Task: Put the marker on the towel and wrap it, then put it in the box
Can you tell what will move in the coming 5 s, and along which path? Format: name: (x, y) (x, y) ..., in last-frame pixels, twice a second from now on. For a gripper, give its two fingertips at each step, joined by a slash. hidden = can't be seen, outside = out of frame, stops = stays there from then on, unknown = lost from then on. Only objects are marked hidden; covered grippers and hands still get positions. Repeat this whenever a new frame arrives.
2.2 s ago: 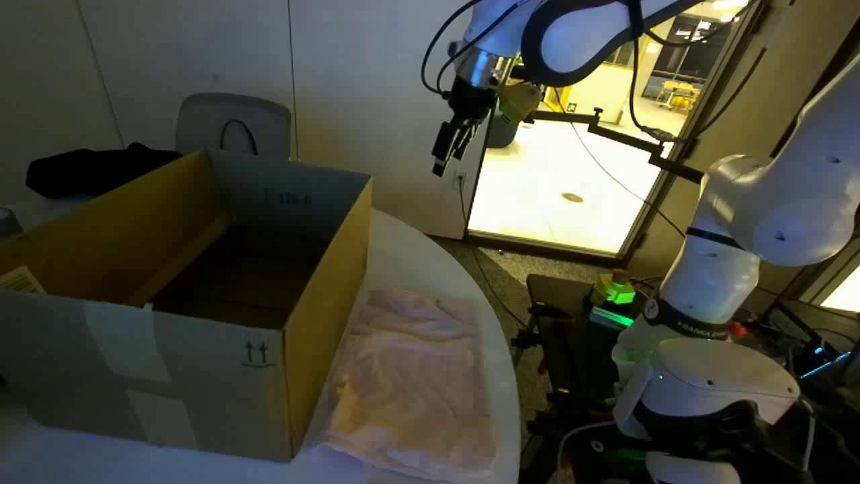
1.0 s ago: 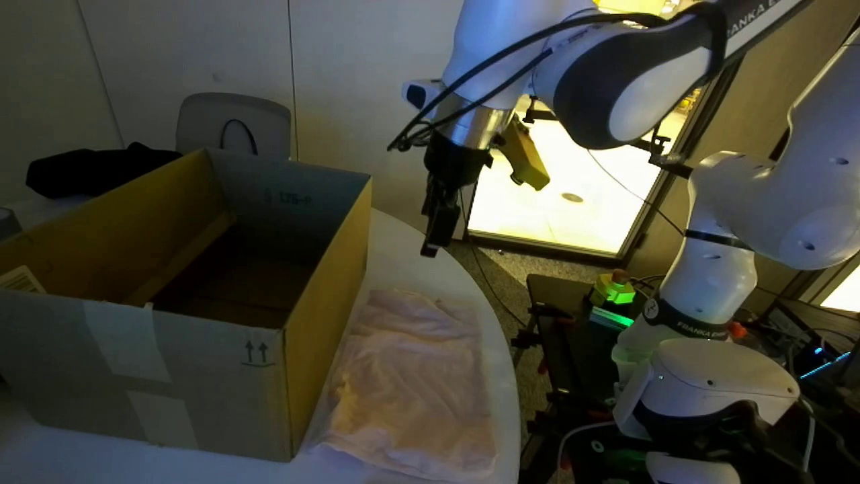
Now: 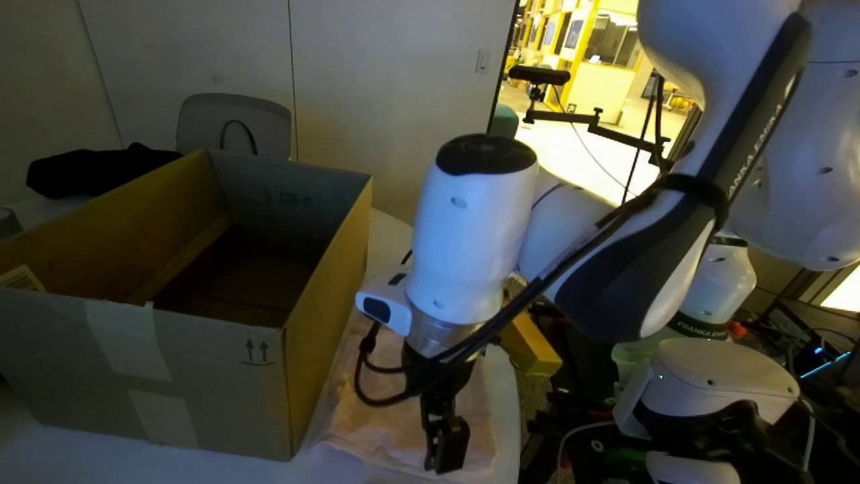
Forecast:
black and white marker: hidden hidden hidden hidden hidden hidden (407, 431) (404, 368) stops
gripper: (411, 394)/(431, 459) (403, 457)/outside (393, 475)/outside (386, 478)/outside outside outside (385, 431)/(388, 444) (389, 361)/(390, 371) (391, 354)/(390, 363) (398, 352)/(392, 372) (399, 334)/(387, 376)

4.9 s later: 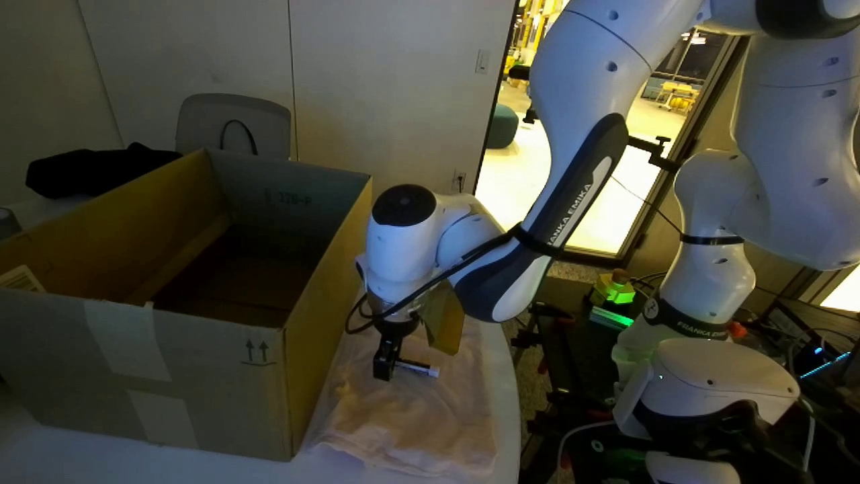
pale pink towel: (411, 384) (411, 384) (411, 384) (411, 384) (407, 384) (408, 369) (413, 344) (414, 335) stops
gripper: (398, 336)/(386, 373) (398, 365)/(389, 415) (406, 411)/(405, 472) (405, 428)/outside (397, 429)/(397, 458) (400, 383)/(400, 387) (412, 333)/(412, 337) (419, 314)/(419, 317) (425, 296)/(424, 299) (428, 286)/(421, 304) (428, 297)/(423, 327)

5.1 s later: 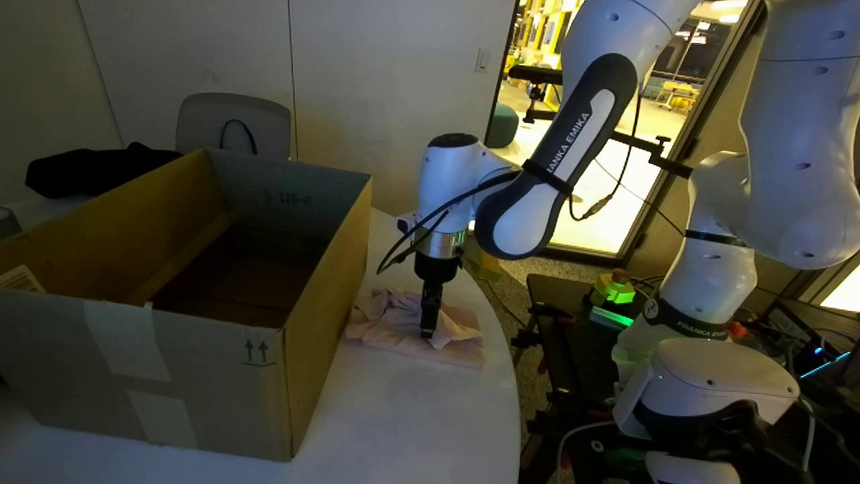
pale pink towel: (415, 328) (415, 328) (415, 328) (414, 325) (416, 315) (417, 300) (419, 260) (406, 216) (353, 184) (279, 183) (273, 295)
gripper: (429, 305)/(426, 335) (430, 315)/(426, 347) (427, 330)/(423, 363) (420, 336)/(416, 358) (417, 336)/(416, 339) (424, 313)/(424, 313) (432, 265)/(432, 265) (415, 211)/(415, 211) (363, 175)/(363, 175) (286, 175)/(285, 175) (268, 172)/(241, 185)

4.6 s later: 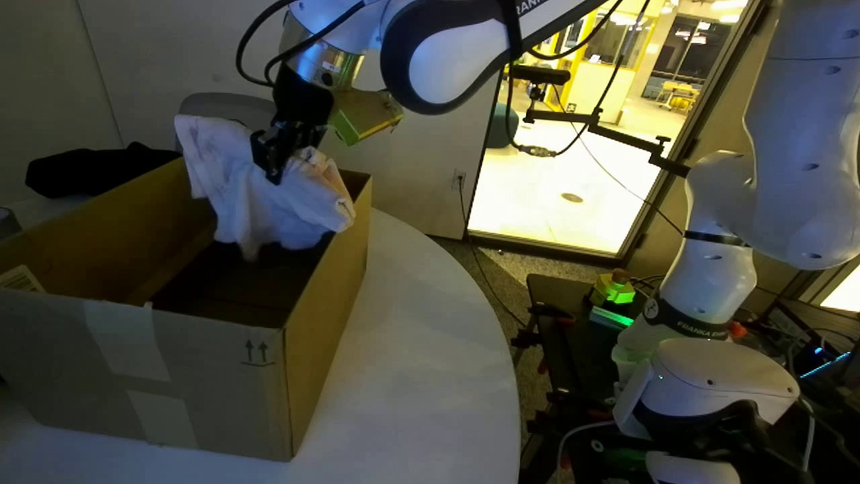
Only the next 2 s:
pale pink towel: (263, 187) (274, 313) stops
gripper: (279, 177)/(273, 180) (272, 170)/(241, 184) (347, 162)/(319, 184) (429, 155)/(414, 177) (496, 139)/(492, 163)

